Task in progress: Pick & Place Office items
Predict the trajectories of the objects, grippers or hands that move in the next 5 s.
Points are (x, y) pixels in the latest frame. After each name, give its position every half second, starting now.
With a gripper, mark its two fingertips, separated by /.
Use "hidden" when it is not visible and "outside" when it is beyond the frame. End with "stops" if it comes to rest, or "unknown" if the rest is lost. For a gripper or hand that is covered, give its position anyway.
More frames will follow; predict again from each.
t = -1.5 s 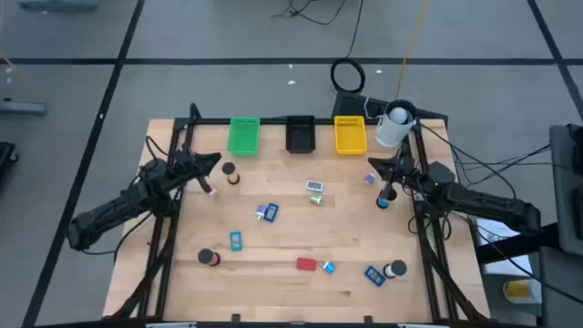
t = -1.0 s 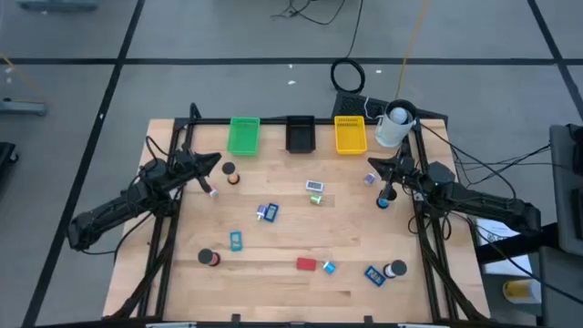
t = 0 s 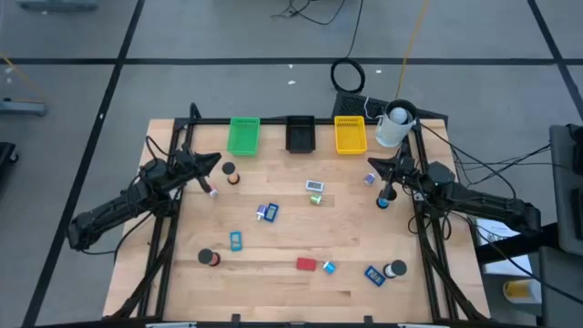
robot's left gripper: (221, 154)/(222, 156) (221, 153)/(222, 155) (220, 153)/(222, 155) (221, 155)/(222, 157) (230, 168)/(230, 168) (230, 162)/(230, 163) (227, 155)/(227, 156) (236, 170)/(236, 170) stops
robot's right gripper: (367, 164)/(367, 164) (367, 164)/(367, 164) (368, 162)/(368, 162) (367, 168)/(367, 167) (356, 160)/(356, 160) (355, 148)/(355, 148) (355, 137)/(355, 137) (327, 165)/(327, 165) (321, 185)/(323, 180) (319, 198)/(325, 185) (316, 206)/(321, 191)

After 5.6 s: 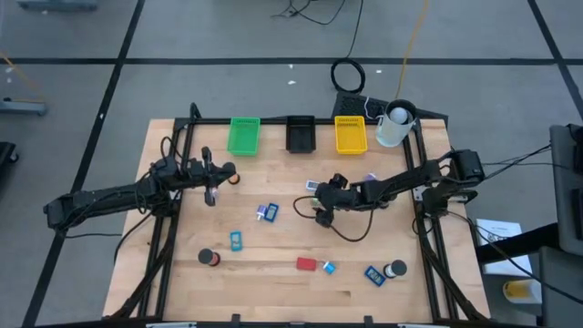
small green and white bottle: (316, 199) (316, 199) (317, 194) (318, 183) hidden hidden hidden hidden hidden hidden (346, 132)
robot's left gripper: (237, 173)/(237, 173) (237, 175)/(237, 175) (237, 174)/(237, 176) (237, 175)/(237, 176) (237, 175)/(237, 177) (237, 175)/(237, 177) (237, 176)/(238, 178) (237, 176)/(238, 178) (237, 176)/(238, 177) (237, 175)/(238, 177) (239, 185)/(239, 186)
robot's right gripper: (312, 208)/(319, 193) (313, 206)/(317, 197) (314, 205)/(317, 198) (326, 163)/(331, 157) (339, 136)/(345, 132) (343, 134)/(348, 129) (343, 130)/(349, 125) (340, 130)/(347, 124) (345, 129)/(351, 124) (340, 138)/(340, 138) (347, 136)/(347, 136)

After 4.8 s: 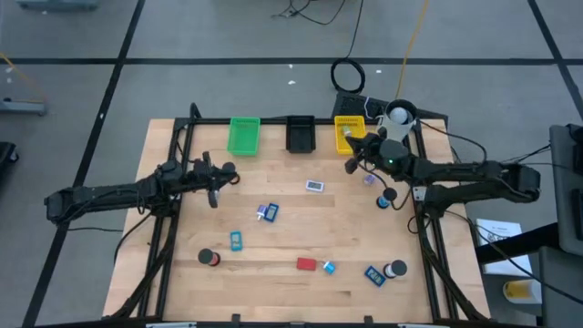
orange bottle with black cap: (231, 173) (231, 173) (231, 173) (231, 173) (231, 173) hidden hidden hidden (228, 158) (234, 130) (239, 127)
robot's left gripper: (238, 174)/(238, 176) (235, 190)/(235, 191) (225, 180)/(227, 184) (217, 170)/(229, 182) (221, 161)/(232, 175) (223, 162)/(234, 176) (225, 162)/(233, 172) (224, 162)/(232, 172) (226, 145)/(234, 154) (230, 118)/(239, 127) (234, 117)/(243, 125)

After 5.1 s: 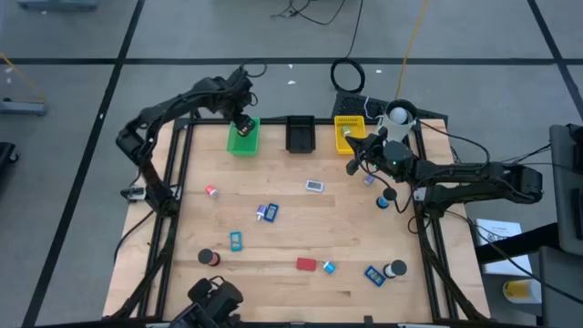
robot's left gripper: (236, 116)/(244, 124) (235, 117)/(244, 124) (234, 117)/(243, 125) (234, 118)/(243, 126) (235, 119)/(244, 128) (228, 112)/(241, 126) (238, 117)/(244, 126) (262, 155)/(262, 155) (260, 191)/(260, 192) (248, 212)/(246, 220) (242, 223)/(237, 237)
robot's right gripper: (346, 137)/(346, 137) (346, 137)/(346, 137) (345, 138)/(345, 138) (345, 138)/(345, 138) (345, 138)/(345, 138) (345, 138)/(345, 138) (345, 137)/(345, 137) (338, 159)/(338, 158) (335, 177)/(335, 177) stops

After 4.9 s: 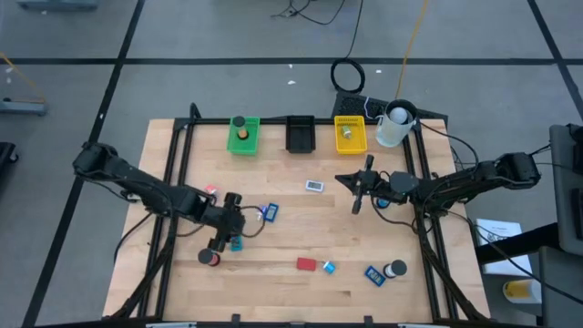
robot's left gripper: (244, 221)/(239, 235) (242, 228)/(236, 242) (241, 232)/(232, 244) (250, 226)/(242, 240) (243, 252)/(243, 252) (239, 245)/(239, 245) (235, 251)/(235, 251) (237, 243)/(237, 246) (237, 233)/(243, 247) (235, 237)/(240, 246) (239, 218)/(242, 226)

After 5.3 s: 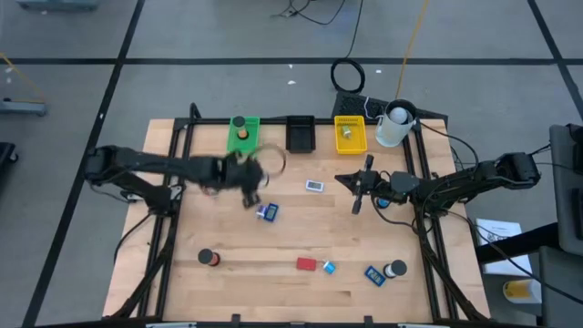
small teal box: hidden (288, 121) (298, 119) (301, 121) (302, 123) (301, 131) stops
robot's left gripper: (256, 171)/(259, 179) (285, 118)/(288, 126) (295, 117)/(296, 124) (295, 121)/(296, 128) (299, 123)/(300, 130) (298, 121)/(299, 131) (290, 115)/(291, 121) (286, 116)/(286, 117) (258, 144)/(259, 144) (243, 162)/(243, 163) (242, 174)/(242, 174)

